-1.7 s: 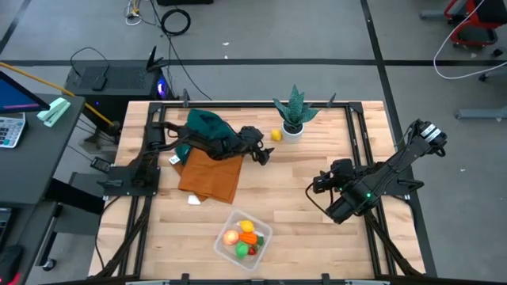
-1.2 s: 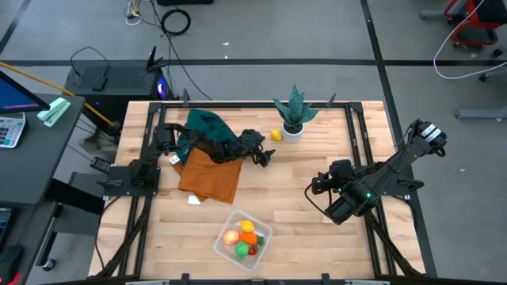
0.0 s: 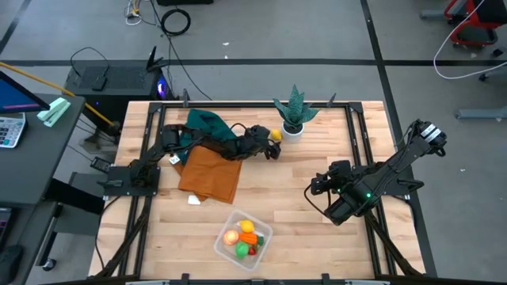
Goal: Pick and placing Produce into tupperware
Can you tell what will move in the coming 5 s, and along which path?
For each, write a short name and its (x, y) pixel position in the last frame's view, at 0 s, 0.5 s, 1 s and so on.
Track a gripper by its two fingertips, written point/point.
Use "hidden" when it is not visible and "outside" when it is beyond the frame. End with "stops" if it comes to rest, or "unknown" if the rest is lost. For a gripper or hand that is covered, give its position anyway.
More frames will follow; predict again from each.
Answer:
yellow toy lemon: (276, 135) (278, 136) (278, 137) (277, 138) (276, 139) (273, 145) (269, 157) (265, 169) (257, 183) hidden hidden
robot's left gripper: (266, 133)/(280, 141) (276, 130)/(288, 142) (276, 137)/(287, 149) (275, 142)/(285, 153) (276, 146)/(281, 153) (276, 148)/(281, 155) (271, 154)/(275, 162) (266, 169)/(269, 179) (262, 180)/(263, 192) (247, 201)/(247, 214) (249, 211)/(249, 223)

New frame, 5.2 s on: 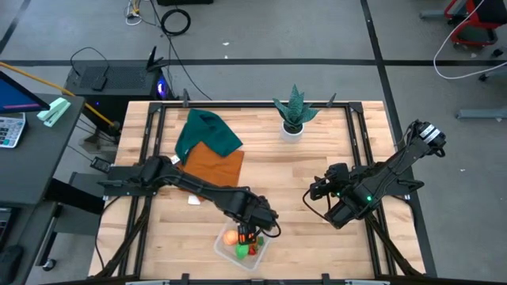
robot's left gripper: (248, 213)/(249, 225) (243, 221)/(244, 233) (238, 228)/(240, 240) (244, 226)/(246, 237) (246, 221)/(249, 239) (253, 210)/(255, 227) (262, 206)/(261, 222) (284, 175)/(285, 188) (286, 149)/(288, 160) stops
robot's right gripper: (315, 177)/(323, 175) (314, 178)/(322, 176) (313, 179)/(320, 177) (309, 184)/(316, 182) (307, 187)/(315, 184) (306, 183)/(313, 180) (312, 184)/(319, 181) (314, 189)/(314, 184) (309, 170)/(308, 166) (328, 152)/(328, 149) (328, 151)/(328, 150)

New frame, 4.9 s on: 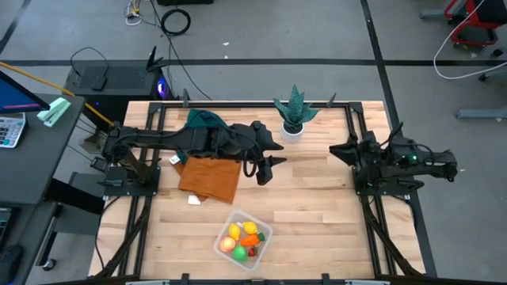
robot's left gripper: (283, 149)/(286, 159) (283, 149)/(286, 160) (283, 149)/(285, 160) (282, 149)/(285, 160) (280, 151)/(283, 161) (279, 149)/(282, 159) (293, 151)/(294, 161) (254, 138)/(255, 146) (224, 143)/(224, 150) (212, 147)/(213, 153) (211, 149)/(212, 155)
robot's right gripper: (330, 151)/(329, 149) (320, 156)/(320, 156) (319, 159)/(319, 159) (315, 163)/(315, 163) stops

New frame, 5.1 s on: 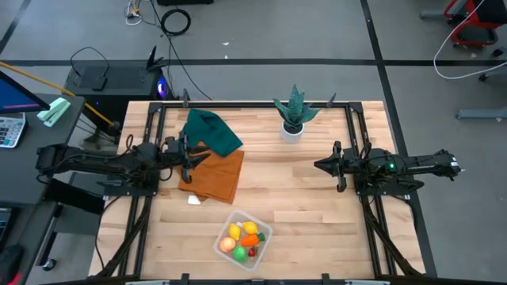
robot's left gripper: (210, 149)/(211, 154) (200, 143)/(200, 148) (186, 138)/(186, 142) (184, 140)/(185, 144) (182, 141)/(183, 143) (193, 153)/(193, 154) (199, 164)/(199, 166) stops

